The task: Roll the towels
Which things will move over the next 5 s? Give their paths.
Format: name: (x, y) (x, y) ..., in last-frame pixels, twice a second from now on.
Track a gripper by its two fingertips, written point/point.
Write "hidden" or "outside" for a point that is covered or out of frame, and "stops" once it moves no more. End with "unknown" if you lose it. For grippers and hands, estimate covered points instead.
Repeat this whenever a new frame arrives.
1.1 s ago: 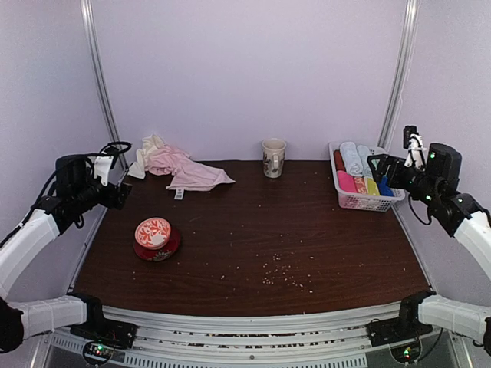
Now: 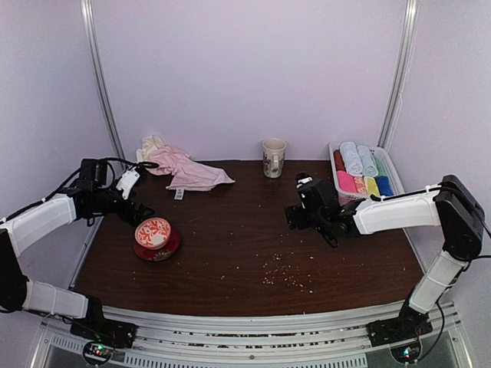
red and white patterned bowl: (153, 234) (146, 232) (139, 230) (132, 228) (126, 226) (119, 224) (112, 223) (106, 221) (99, 219) stops
dark red saucer: (157, 243) (151, 241) (144, 238) (137, 236) (130, 234) (124, 231) (117, 229) (110, 227) (103, 224) stops
robot's left gripper: (137, 194)/(155, 212) (165, 209)/(179, 235) (177, 218)/(188, 245) (175, 213)/(187, 239) (169, 218)/(181, 245) (144, 212)/(157, 237) (124, 205)/(137, 229) (107, 201)/(122, 222) (107, 201)/(122, 222) (117, 186)/(133, 206) (135, 162)/(151, 178)
robot's right gripper: (290, 210)/(319, 202) (301, 208)/(331, 202) (301, 208)/(331, 202) (301, 208)/(330, 202) (301, 209)/(331, 203) (302, 210)/(331, 204) (302, 210)/(331, 204) (302, 210)/(331, 204) (302, 210)/(331, 204) (301, 210)/(331, 203) (299, 209)/(328, 201)

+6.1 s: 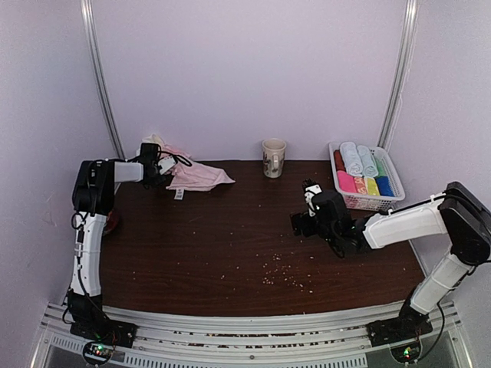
pink towel: (186, 170) (186, 170) (186, 170) (186, 170) (186, 170) (187, 171) (189, 171) (178, 177) (170, 192) (160, 205) (161, 206)
robot's left gripper: (154, 167)/(160, 178) (162, 163)/(162, 163) (158, 139)/(158, 139) (159, 151)/(170, 161) (162, 157)/(173, 169) (161, 163)/(163, 167) (165, 167)/(165, 167) (149, 139)/(150, 139) (122, 167)/(122, 167) (112, 188)/(112, 188) (114, 196)/(114, 196)
robot's right gripper: (292, 215)/(321, 206) (290, 215)/(318, 206) (286, 217)/(313, 206) (272, 219)/(298, 206) (272, 226)/(297, 212) (270, 227)/(295, 213) (269, 226)/(295, 212) (248, 224)/(272, 208) (194, 236)/(212, 211) (206, 204)/(229, 192) (206, 213)/(222, 211)

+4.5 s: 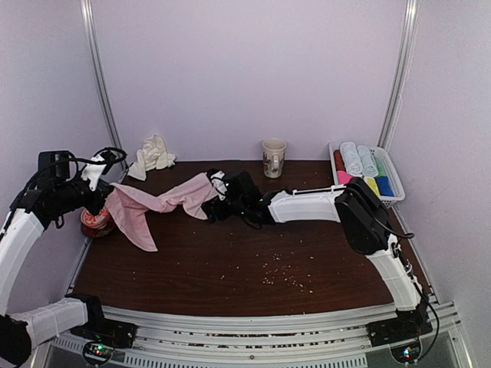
pink towel: (160, 205) (161, 206) (162, 207) (172, 214) (194, 229) (205, 239) (213, 248) stops
robot's left gripper: (112, 188)/(113, 188) (114, 195)/(114, 196) (114, 197)/(114, 197) (119, 198)/(120, 198) (124, 194)/(124, 194) (135, 218)/(135, 219) (138, 224)/(138, 224) (140, 226)/(140, 226) stops
robot's right gripper: (204, 206)/(227, 193) (207, 210)/(223, 208) (201, 220)/(211, 219) (214, 216)/(214, 216) (266, 179)/(266, 179) (280, 219)/(280, 219) (263, 233)/(283, 215) (280, 238)/(287, 202) (271, 223)/(270, 191) (270, 239)/(265, 214) (267, 225)/(267, 224)

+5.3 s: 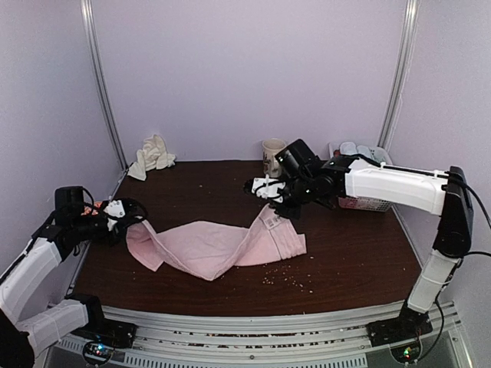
pink towel: (218, 244) (224, 219) (233, 223) (233, 231) (232, 232) (231, 229) (229, 239) (229, 243) stops
robot's left gripper: (139, 218)/(139, 218) (128, 181)/(128, 181) (116, 178)/(116, 178) (147, 193)/(147, 193) (159, 191)/(160, 191) (151, 200)/(151, 200) (144, 213)/(144, 213) (144, 234)/(144, 234) (143, 248)/(143, 248) (142, 247)/(142, 256) (136, 227)/(139, 250)
robot's right gripper: (272, 204)/(272, 204) (330, 145)/(330, 145) (347, 161)/(347, 161) (327, 186)/(328, 186) (308, 183)/(308, 183) (314, 194)/(314, 193) (312, 219)/(312, 219) (318, 233)/(318, 233) (320, 238)/(320, 238) (315, 252)/(321, 243) (312, 249)/(333, 223)

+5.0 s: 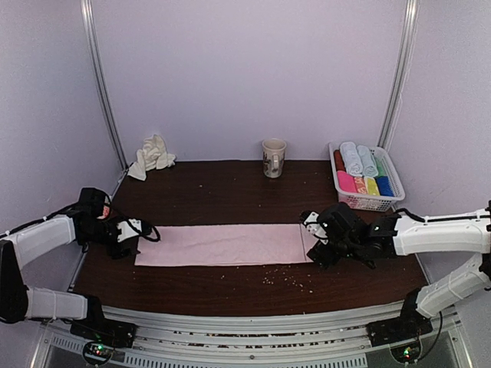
robot's left gripper: (136, 230)/(139, 252) (132, 196)/(145, 220) (135, 204)/(149, 227) (134, 209)/(148, 232) (131, 194)/(146, 217) (123, 192)/(143, 213) (109, 200)/(132, 219) (106, 204)/(131, 223) stops
robot's right gripper: (312, 252)/(332, 226) (312, 219)/(340, 203) (317, 218)/(345, 208) (317, 225)/(343, 215) (322, 201)/(352, 197) (322, 212)/(351, 214) (318, 233)/(345, 238) (317, 236)/(342, 243) (313, 244)/(332, 251) (306, 243)/(322, 249) (313, 246)/(318, 248)

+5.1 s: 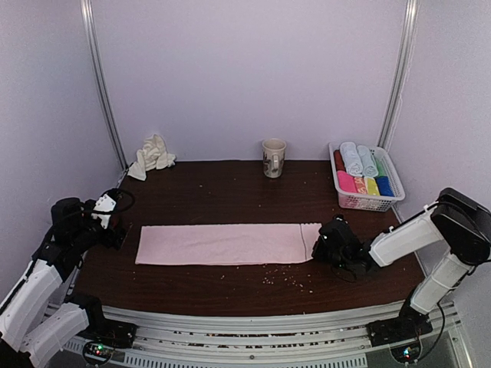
pink towel: (232, 245) (257, 243) (264, 241) (253, 240) (242, 239) (231, 241) (228, 245) stops
robot's left gripper: (107, 205)/(131, 224) (106, 205)/(131, 224) (106, 205)/(131, 225) (106, 206)/(131, 225) (106, 206)/(131, 225) (106, 206)/(131, 225) (106, 206)/(131, 225) (107, 206)/(131, 226) (146, 187)/(161, 208) (179, 222)/(186, 235) (183, 239)/(188, 247)
robot's right gripper: (317, 247)/(318, 247) (344, 237)/(345, 237) (344, 220)/(344, 220) (293, 216)/(293, 216) (249, 211)/(250, 211) (217, 220)/(217, 220) (210, 234)/(210, 234) (186, 239)/(206, 235) (235, 221)/(259, 217) (275, 215)/(298, 214) (264, 213)/(287, 212)

